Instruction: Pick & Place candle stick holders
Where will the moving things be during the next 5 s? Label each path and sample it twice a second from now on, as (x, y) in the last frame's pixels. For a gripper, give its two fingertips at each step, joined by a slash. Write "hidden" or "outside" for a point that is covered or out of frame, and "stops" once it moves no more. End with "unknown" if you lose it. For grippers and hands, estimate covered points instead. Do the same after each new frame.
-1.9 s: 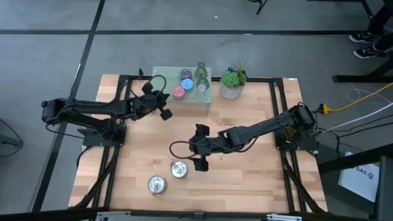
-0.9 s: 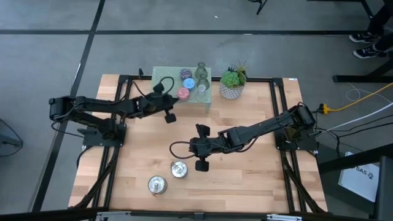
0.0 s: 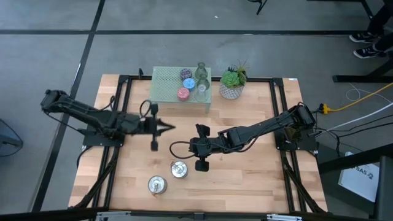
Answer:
robot's left gripper: (176, 127)/(176, 127) (163, 157)/(163, 157) (151, 178)/(151, 178) (151, 177)/(151, 178) (152, 171)/(152, 172) (151, 176)/(150, 177) (151, 185)/(148, 190) (149, 189)/(144, 195) (146, 193)/(142, 197) (153, 185)/(150, 188) (154, 185)/(154, 185)
robot's right gripper: (190, 150)/(190, 148) (187, 151)/(187, 149) (207, 170)/(206, 168) (231, 161)/(230, 159) (240, 145)/(240, 143) (241, 137)/(241, 135) stops

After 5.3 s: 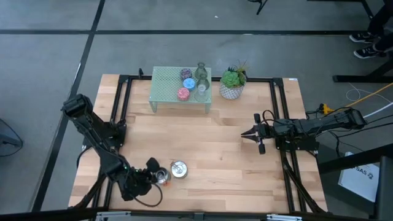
glass candle holder with orange tag: (161, 176) (158, 163) (155, 149) (157, 136) (159, 129) (161, 124) (164, 122) (164, 122) (163, 124) (161, 127) (161, 128)
robot's left gripper: (155, 180)/(155, 181) (157, 169)/(157, 169) (154, 151)/(154, 151) (157, 141)/(157, 141) (159, 135)/(159, 135) (164, 126)/(164, 126) (164, 123)/(164, 123) (164, 124)/(164, 124) (162, 129)/(162, 129) (162, 132)/(162, 133) (162, 132)/(163, 136)
robot's right gripper: (241, 136)/(241, 135) (241, 136)/(241, 135) (241, 136)/(241, 135) (241, 136)/(241, 135) (241, 136)/(241, 135) (241, 136)/(241, 135) (242, 140)/(241, 139) (242, 140)/(241, 138) (241, 127)/(241, 125) stops

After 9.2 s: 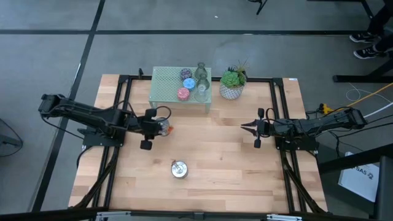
glass candle holder with orange tag: (161, 127) (162, 126) (162, 124) (162, 124) (161, 122) (159, 106) (160, 87) (162, 75) stops
robot's left gripper: (162, 130)/(162, 134) (159, 130)/(159, 134) (161, 128)/(161, 130) (161, 128)/(161, 128) (161, 128)/(161, 128) (157, 113)/(157, 113) (158, 88)/(158, 89) (163, 74)/(163, 74) (164, 73)/(164, 73) (165, 73)/(165, 74) (165, 68)/(166, 71)

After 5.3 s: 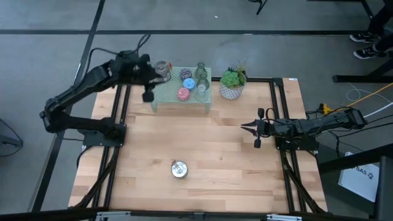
glass candle holder with silver lid: (179, 169) (179, 169) (179, 169) (179, 169) (179, 169) (179, 170) (181, 167) (182, 162) (183, 157) (183, 152) (181, 149)
robot's left gripper: (164, 77)/(165, 81) (164, 113)/(163, 117) (169, 144)/(167, 148) (177, 168)/(175, 171) (182, 171)/(178, 176) (176, 172)/(171, 177) (176, 171)/(175, 172) (178, 166)/(178, 166) (179, 161)/(179, 161) (180, 157)/(180, 157) (178, 153)/(178, 153)

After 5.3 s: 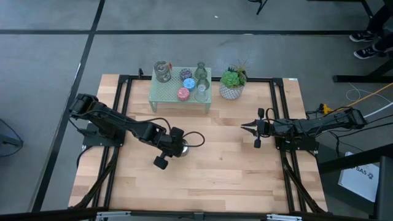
glass candle holder with silver lid: (181, 148) (176, 142) (170, 123) (164, 104) (161, 92) (162, 91) stops
robot's left gripper: (177, 153)/(177, 153) (173, 147)/(173, 147) (166, 130)/(166, 131) (160, 106)/(160, 106) (157, 94)/(157, 94) (160, 92)/(160, 92) (162, 90)/(162, 90) (162, 85)/(163, 89) (165, 101)/(165, 106) (166, 106)/(167, 109) (165, 118)/(166, 121)

